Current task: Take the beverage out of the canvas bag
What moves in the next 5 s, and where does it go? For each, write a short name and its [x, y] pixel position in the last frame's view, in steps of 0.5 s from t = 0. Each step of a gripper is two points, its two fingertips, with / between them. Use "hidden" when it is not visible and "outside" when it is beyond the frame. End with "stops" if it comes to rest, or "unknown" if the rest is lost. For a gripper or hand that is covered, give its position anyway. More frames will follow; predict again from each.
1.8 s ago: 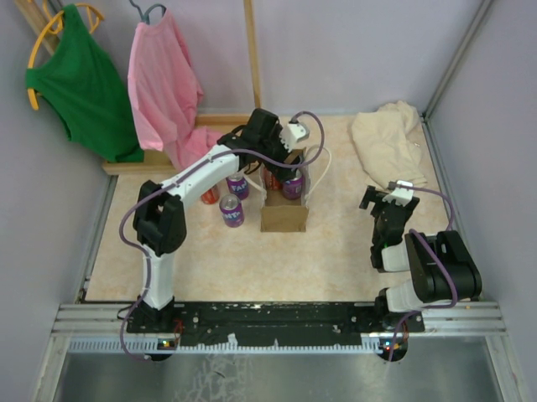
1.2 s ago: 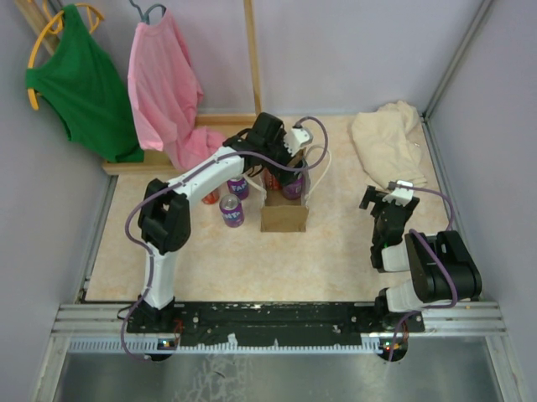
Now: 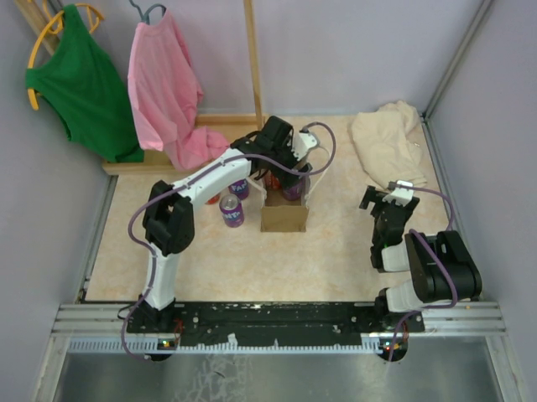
purple soda can: [292, 184] [292, 184] [292, 184] [292, 184] [292, 184] [292, 184] [292, 184] [292, 184] [294, 179] [292, 162] [268, 134]
robot's left gripper: [283, 163]/[297, 184] [284, 164]/[297, 186] [285, 164]/[299, 187] [288, 163]/[300, 188] [289, 166]/[299, 190] [288, 170]/[297, 191] [289, 172]/[296, 187] [288, 171]/[295, 186] [289, 165]/[297, 181] [288, 145]/[298, 161] [260, 115]/[275, 131]

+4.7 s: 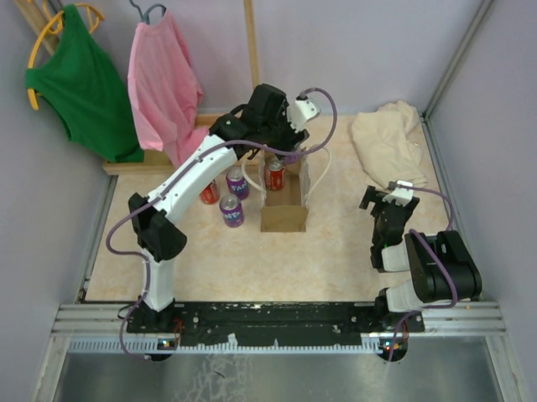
purple soda can: [290, 150] [246, 118] hidden [190, 219] [197, 214] stops
robot's left gripper: [281, 131]/[293, 148] [233, 102]/[252, 117] [191, 145]/[212, 155] [174, 206]/[195, 211] [181, 204]/[202, 206] [185, 205]/[204, 207] [186, 204]/[206, 206] [178, 194]/[208, 195] [200, 134]/[230, 146] [269, 129]/[286, 149] [281, 153]/[293, 171]

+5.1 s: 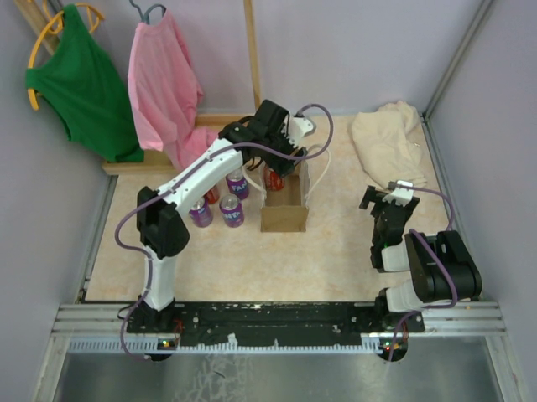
robot's left gripper: [279, 155]/[292, 173] [274, 156]/[289, 173] [271, 155]/[285, 172] [270, 158]/[285, 175] [269, 157]/[284, 174] [263, 156]/[279, 172] [263, 156]/[279, 173] [263, 164]/[278, 180] stops

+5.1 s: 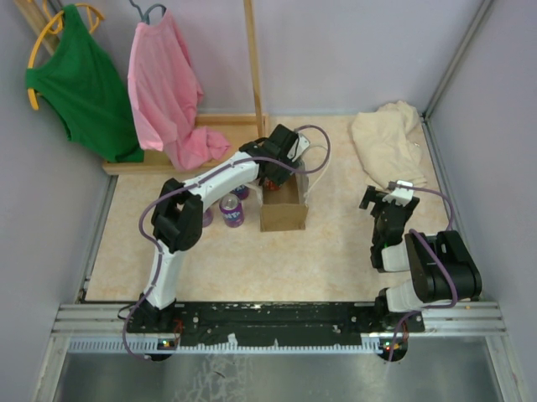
red cola can: [272, 175] [273, 170] [274, 156] hidden hidden [195, 207] [208, 227] [217, 229] [216, 232] stops
robot's left gripper: [264, 165]/[278, 179] [266, 163]/[280, 177] [265, 141]/[280, 157] [245, 116]/[264, 133] [188, 125]/[211, 137] [175, 189]/[198, 196] [190, 218]/[211, 223] [202, 221]/[222, 226] [200, 225]/[220, 230] [198, 227]/[224, 231] [197, 222]/[227, 225]

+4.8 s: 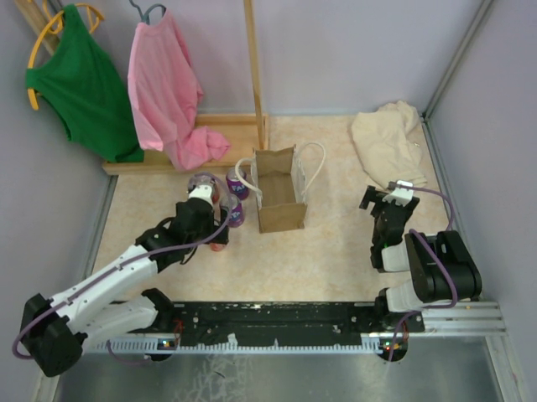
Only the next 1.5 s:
robot's left gripper: [199, 225]/[227, 228] [182, 198]/[214, 198] [130, 181]/[162, 170] [101, 193]/[129, 177]

